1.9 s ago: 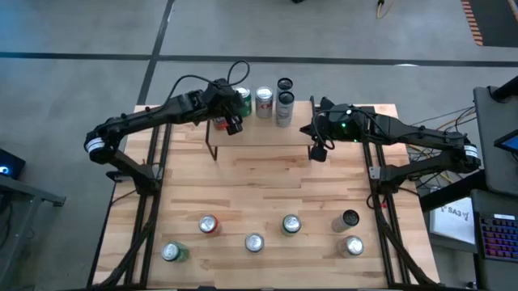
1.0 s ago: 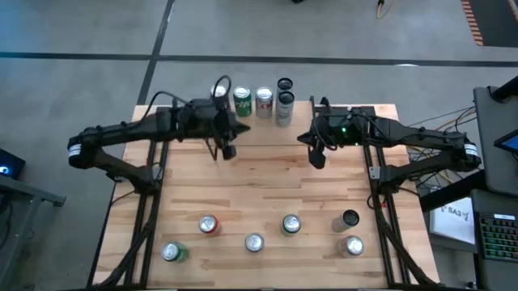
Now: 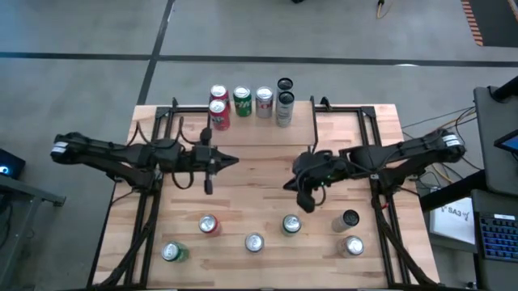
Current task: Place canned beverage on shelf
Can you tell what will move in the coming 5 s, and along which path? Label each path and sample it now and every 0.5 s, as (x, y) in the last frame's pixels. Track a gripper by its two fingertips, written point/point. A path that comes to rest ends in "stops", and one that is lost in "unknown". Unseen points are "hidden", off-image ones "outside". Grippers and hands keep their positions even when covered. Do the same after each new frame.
robot's left gripper: (238, 159)/(238, 159) (231, 153)/(231, 153) (231, 152)/(231, 152) (215, 152)/(215, 152) stops
robot's right gripper: (283, 190)/(283, 190) (296, 217)/(296, 217) (327, 208)/(327, 208) (344, 204)/(344, 204) (349, 211)/(349, 211) (347, 211)/(349, 210) (343, 216)/(356, 208) (343, 221)/(360, 211) (340, 223)/(357, 214) (338, 224)/(353, 216) (340, 223)/(351, 217)

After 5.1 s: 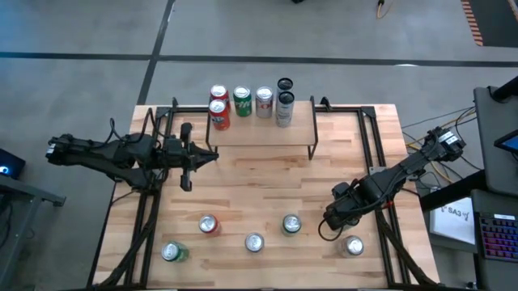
slim silver can with black lid: hidden hidden hidden (289, 172) (287, 172) (285, 172) (283, 170) (281, 168) (280, 165) (269, 162) (258, 159)
robot's left gripper: (218, 155)/(218, 155) (227, 158)/(227, 158) (249, 167)/(249, 171) (269, 163)/(270, 181) (279, 166)/(280, 183) (280, 167)/(281, 183) (280, 162)/(283, 182) (279, 162)/(282, 175) (278, 157)/(282, 170) (267, 152)/(271, 166) (250, 148)/(254, 162)
robot's right gripper: (340, 223)/(351, 217) (333, 206)/(344, 199) (310, 183)/(317, 172) (289, 180)/(295, 168) (287, 180)/(293, 168) (285, 179)/(291, 166) (280, 175)/(286, 163) (276, 177)/(282, 161) (285, 170)/(288, 149) (294, 168)/(296, 146) (287, 170)/(290, 146)

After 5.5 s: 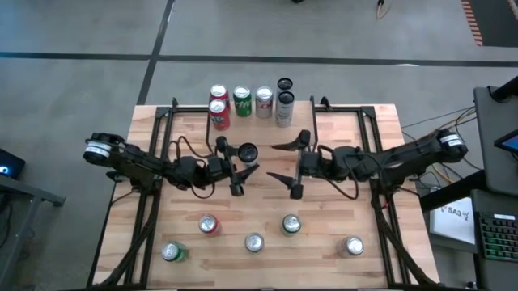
slim silver can with black lid: (248, 156) (249, 156) (250, 154) (251, 154) (251, 152) (259, 147) (277, 135) (295, 124) (305, 120) stops
robot's left gripper: (253, 149)/(258, 163) (253, 147)/(258, 161) (253, 147)/(258, 161) (253, 146)/(259, 160) (250, 141)/(260, 159) (250, 142)/(259, 162) (249, 141)/(258, 161) (240, 134)/(249, 155) (230, 128)/(239, 149) (222, 123)/(232, 145) (222, 122)/(232, 143)
robot's right gripper: (267, 171)/(271, 147) (250, 170)/(255, 146) (246, 162)/(251, 140) (239, 162)/(242, 142) (240, 157)/(243, 142) (247, 146)/(251, 131) (266, 129)/(271, 115) (285, 121)/(291, 109) (295, 116)/(301, 106) stops

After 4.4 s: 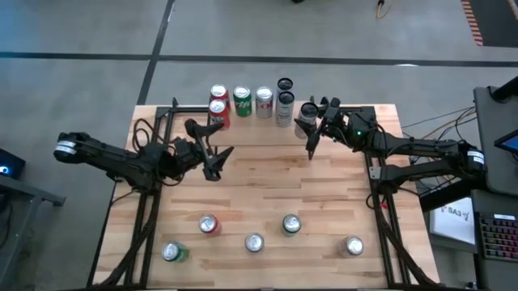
robot's left gripper: (223, 124)/(232, 145) (222, 122)/(232, 143) (222, 122)/(232, 143) (222, 123)/(233, 143) (222, 123)/(233, 144) (222, 123)/(233, 144) (223, 123)/(233, 144) (224, 124)/(234, 145) (227, 127)/(236, 147) (227, 124)/(238, 144) (235, 128)/(243, 143)
robot's right gripper: (295, 117)/(301, 107) (296, 119)/(303, 109) (297, 120)/(303, 111) (297, 122)/(303, 112) (297, 122)/(304, 112) (292, 122)/(299, 113) (292, 122)/(300, 111) (291, 120)/(301, 107) (289, 110)/(300, 96) (292, 112)/(301, 96) (297, 131)/(299, 128)

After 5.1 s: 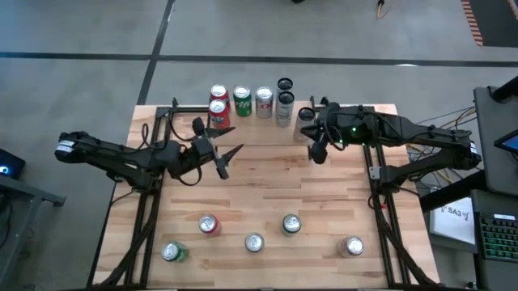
robot's left gripper: (235, 128)/(243, 143) (235, 128)/(242, 143) (235, 129)/(243, 143) (236, 130)/(243, 144) (236, 130)/(243, 144) (236, 130)/(243, 144) (243, 147)/(243, 156) (239, 139)/(239, 140) stops
robot's right gripper: (299, 132)/(300, 131) (305, 129)/(305, 129) (308, 124)/(308, 124) (310, 124)/(310, 124) (312, 119)/(312, 119) (310, 128)/(310, 128) (314, 138)/(314, 138) (309, 134)/(309, 134) (304, 133)/(304, 133) (307, 126)/(307, 126) (309, 121)/(309, 121)

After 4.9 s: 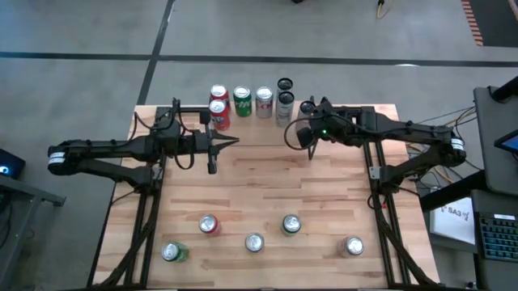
slim silver can with black lid: (304, 119) (304, 118) (304, 117) (304, 116) (304, 116) (304, 115) (304, 113) (304, 112) (304, 111) (303, 109) (302, 107)
robot's left gripper: (239, 139)/(239, 139) (239, 139)/(239, 139) (239, 139)/(239, 139) (239, 138)/(239, 138) (239, 138)/(239, 138) (234, 147)/(234, 147) (227, 156)/(227, 156) stops
robot's right gripper: (309, 122)/(309, 122) (308, 124)/(308, 124) (308, 121)/(308, 121) (307, 122)/(307, 122) (306, 121)/(306, 121) (305, 125)/(305, 125) (304, 117)/(304, 117) (304, 124)/(304, 124) (303, 116)/(303, 116) (301, 115)/(301, 115) (302, 110)/(302, 110)

